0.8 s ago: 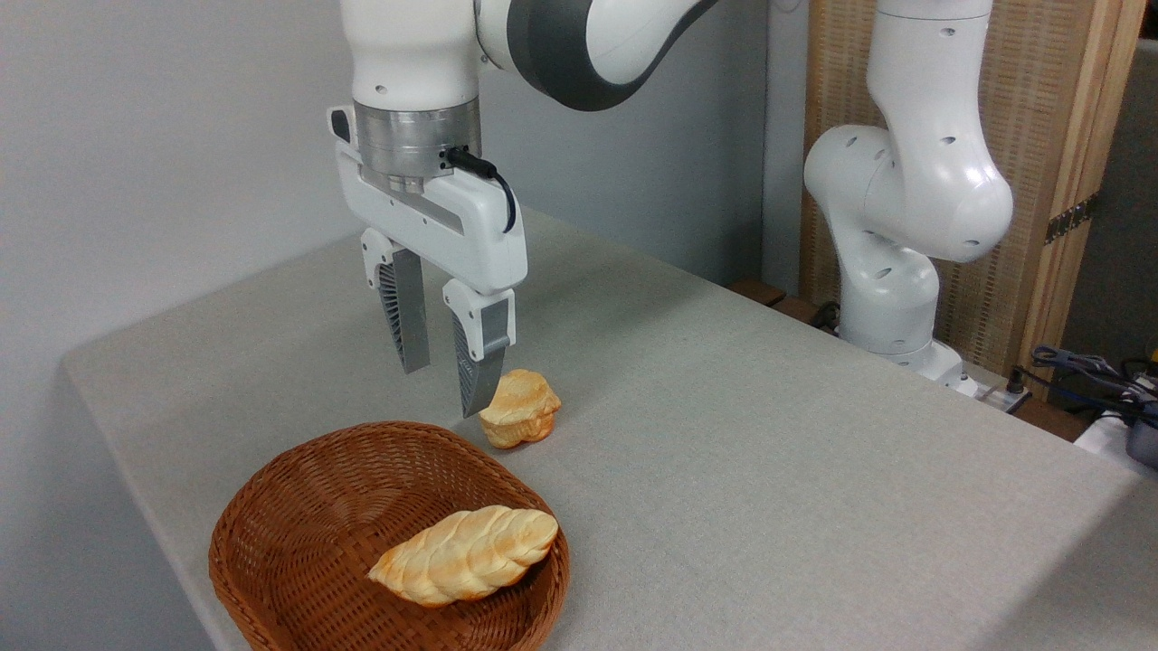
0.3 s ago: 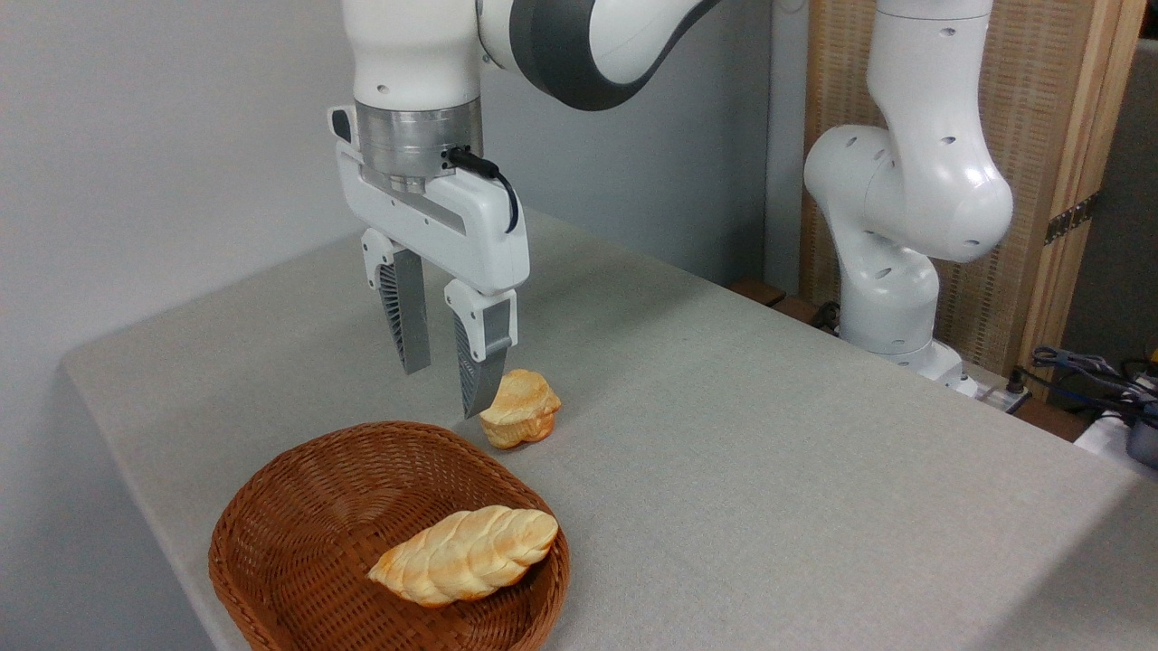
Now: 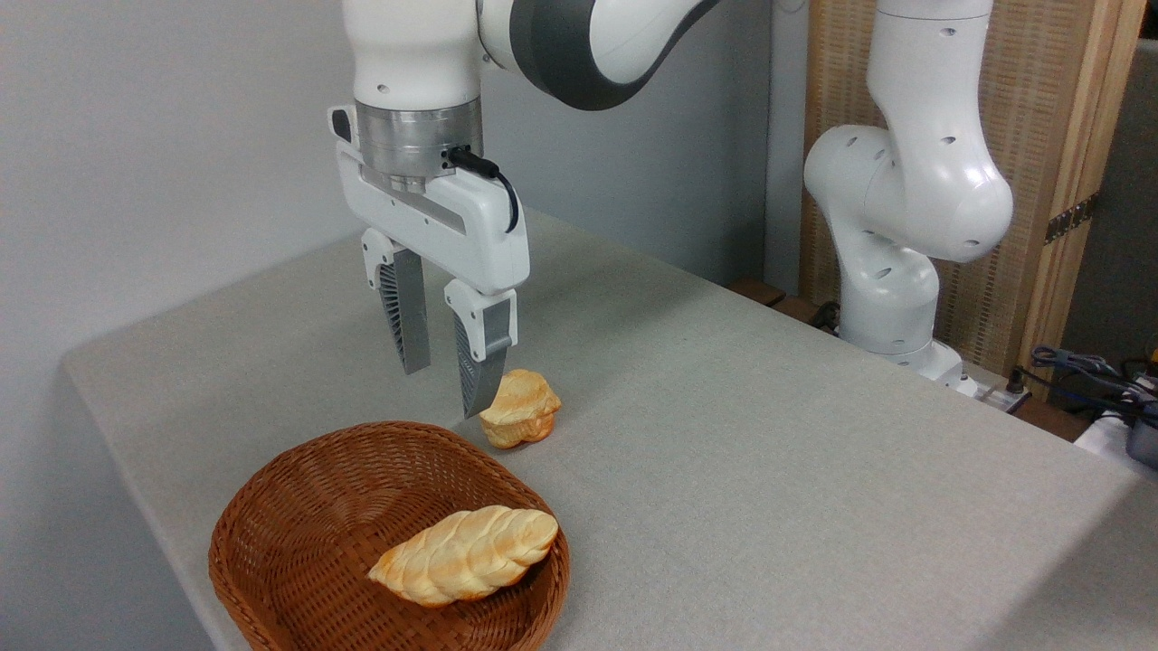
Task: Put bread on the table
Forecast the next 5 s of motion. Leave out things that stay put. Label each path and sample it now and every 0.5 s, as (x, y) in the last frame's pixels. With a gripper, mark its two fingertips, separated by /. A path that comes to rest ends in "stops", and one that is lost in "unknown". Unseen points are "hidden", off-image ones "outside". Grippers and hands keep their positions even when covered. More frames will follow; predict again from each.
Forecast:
braided bread loaf: (465, 553) (465, 553) (465, 553) (465, 553) (463, 555) (456, 562) (456, 562) (456, 564) (452, 564) (470, 497) (487, 429)
robot gripper: (416, 369)/(474, 412) (418, 369)/(476, 414) (423, 429)/(485, 483) (460, 480)/(485, 540) (490, 530)/(489, 593) (481, 544)/(481, 606) (481, 544)/(481, 606) (481, 552)/(481, 599) (480, 562)/(480, 584) (498, 493)/(498, 513) (516, 423)/(517, 441)

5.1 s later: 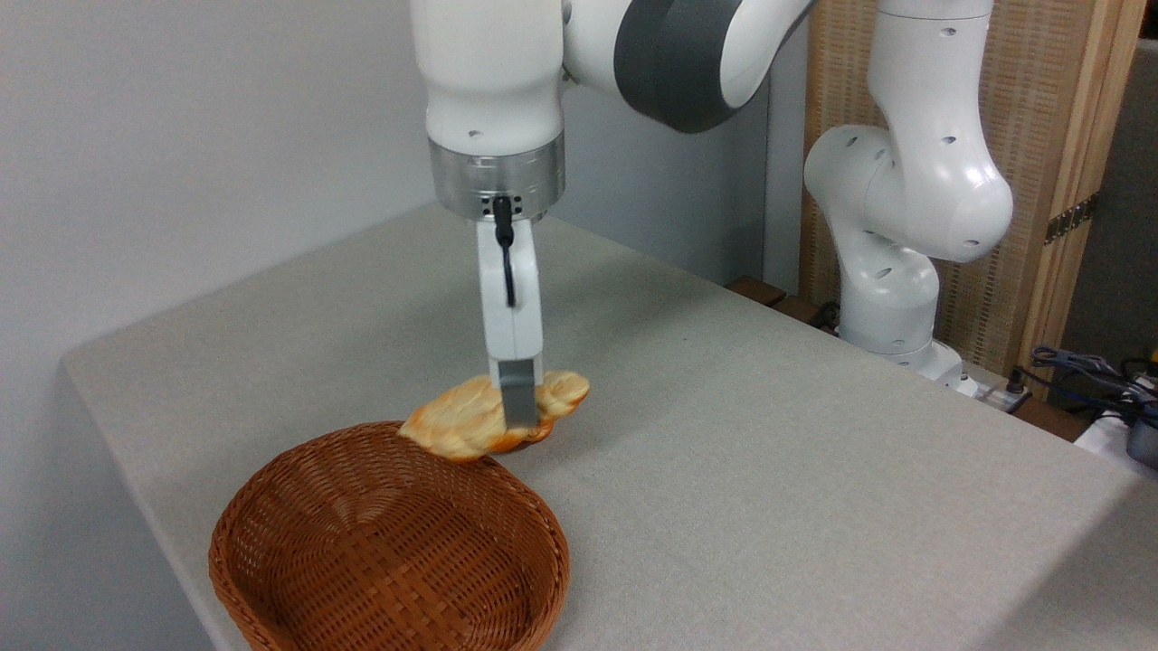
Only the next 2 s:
braided bread loaf: (490, 416) (525, 409) (559, 411) (592, 449) (619, 479)
robot gripper: (519, 409)/(521, 427) (549, 408)/(553, 426) (572, 404)/(577, 424) (565, 390)/(565, 421) (559, 378)/(555, 418)

